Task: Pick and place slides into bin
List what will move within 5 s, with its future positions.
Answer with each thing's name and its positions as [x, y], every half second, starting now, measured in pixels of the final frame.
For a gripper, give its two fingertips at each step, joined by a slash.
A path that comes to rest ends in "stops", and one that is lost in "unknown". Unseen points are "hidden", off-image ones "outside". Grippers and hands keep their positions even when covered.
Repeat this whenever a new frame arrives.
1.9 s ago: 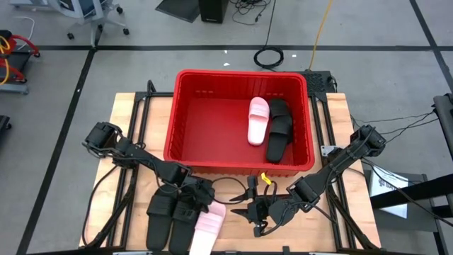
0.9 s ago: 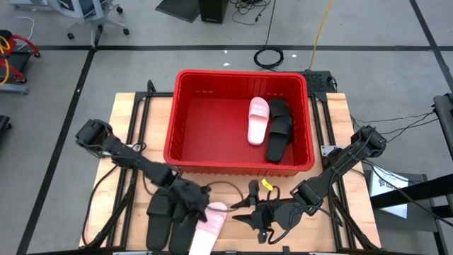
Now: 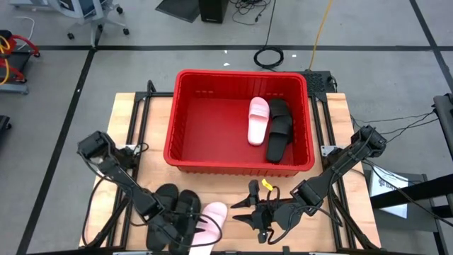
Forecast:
pink slide: [207, 229] [208, 229] [210, 226] [212, 221] [213, 218] [216, 209] [220, 202] [224, 198] [224, 212] stops
robot's left gripper: [207, 224]/[204, 231] [208, 225]/[206, 234] [209, 217]/[208, 224] [213, 213]/[213, 213] [216, 211]/[216, 211] [216, 197]/[216, 197] [223, 182]/[223, 182] [226, 179]/[226, 180] [226, 167]/[226, 167] [224, 205]/[223, 208] [225, 215]/[223, 220]
robot's right gripper: [232, 217]/[231, 208] [233, 217]/[231, 208] [233, 217]/[231, 208] [233, 217]/[231, 208] [233, 220]/[231, 211] [233, 216]/[233, 206] [230, 192]/[232, 184] [227, 199]/[229, 190] [235, 187]/[238, 178] [239, 214]/[238, 206] [241, 215]/[240, 207]

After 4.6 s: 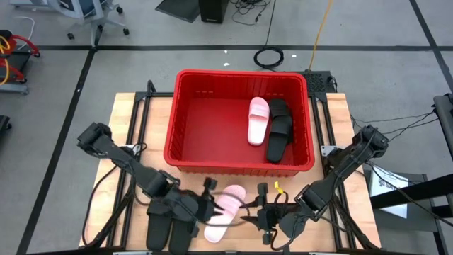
pink slide: [224, 213] [224, 213] [224, 213] [224, 213] [224, 213] [228, 212] [238, 208] [248, 204] [249, 204] [250, 204] [254, 163]
robot's left gripper: [224, 209]/[223, 212] [224, 216]/[222, 221] [223, 213]/[221, 217] [213, 205]/[212, 209] [193, 176]/[193, 182] [192, 175]/[192, 181] [192, 175]/[192, 181] [192, 175]/[192, 181] [192, 174]/[192, 180] [182, 142]/[184, 147] [163, 107]/[165, 112]
robot's right gripper: [240, 216]/[239, 207] [241, 218]/[240, 210] [235, 218]/[234, 210] [228, 227]/[227, 219] [223, 218]/[222, 211] [228, 212]/[228, 205] [245, 199]/[245, 192] [249, 191]/[249, 186] [249, 189]/[249, 188] [244, 197]/[244, 197] [256, 133]/[256, 133]

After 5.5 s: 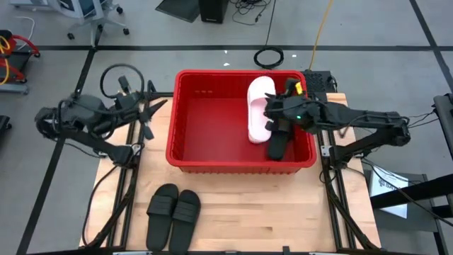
pink slide: [260, 109] [257, 119] [259, 126] [259, 132] [260, 136] [260, 139] stops
robot's left gripper: [166, 93]/[168, 98] [173, 78]/[175, 82] [180, 79]/[182, 83] stops
robot's right gripper: [265, 94]/[265, 94] [258, 104]/[258, 104] [260, 113]/[260, 113] [261, 120]/[261, 120] [260, 123]/[260, 122] [257, 128]/[257, 128] [261, 125]/[261, 125] [261, 126]/[261, 123] [259, 133]/[261, 124] [258, 134]/[260, 122] [253, 131]/[255, 118]

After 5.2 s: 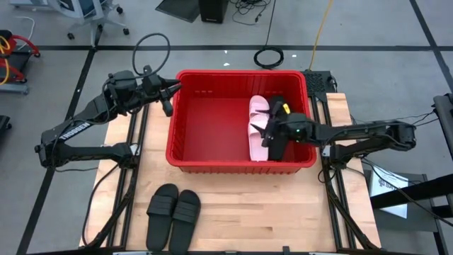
robot's left gripper: [180, 80]/[182, 84] [188, 104]/[188, 109] [188, 139]/[186, 144] [186, 182]/[182, 186] [192, 218]/[188, 222] [189, 229]/[185, 233] [187, 234]/[184, 238] [183, 233]/[181, 237] [180, 224]/[179, 228] [180, 222]/[179, 226] [183, 254]/outside
robot's right gripper: [251, 123]/[255, 111] [250, 119]/[256, 106] [252, 148]/[251, 133] [261, 180]/[255, 164] [264, 195]/[257, 179] [265, 200]/[258, 183] [263, 212]/[255, 196] [251, 220]/[243, 204] [250, 219]/[242, 202] [246, 215]/[239, 199] [245, 215]/[238, 199]

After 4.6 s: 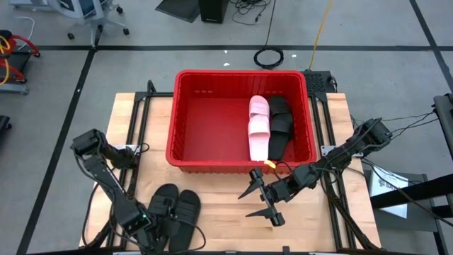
robot's left gripper: [180, 223]/[179, 228] outside outside outside [192, 254]/outside [182, 231]/[180, 235] [180, 219]/[178, 227] [179, 208]/[179, 215] [180, 205]/[180, 209] [182, 209]/[182, 210] [187, 204]/[187, 204]
robot's right gripper: [246, 215]/[239, 199] [245, 215]/[238, 199] [245, 215]/[238, 199] [245, 215]/[238, 199] [245, 215]/[238, 199] [245, 216]/[238, 199] [245, 216]/[238, 200] [245, 216]/[237, 200] [245, 216]/[237, 200] [241, 210]/[236, 193] [232, 189]/[234, 174]

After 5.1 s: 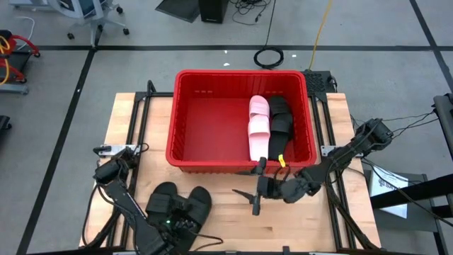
black slide: [192, 218] [204, 212] [218, 185] [230, 174] [241, 165] [246, 166] [243, 170] stops
robot's left gripper: [189, 205]/[189, 206] [203, 200]/[203, 201] [218, 167]/[218, 168] [228, 160]/[228, 160] [238, 150]/[238, 151] [244, 152]/[244, 153] [238, 154]/[238, 156] [237, 162]/[236, 163] [236, 164]/[236, 165] [237, 164]/[236, 169] [218, 154]/[220, 163]
robot's right gripper: [232, 188]/[235, 173] [237, 197]/[240, 181] [237, 197]/[240, 181] [240, 182]/[246, 168] [246, 178]/[255, 165] [247, 170]/[257, 159] [248, 167]/[255, 160] [252, 164]/[252, 163] stops

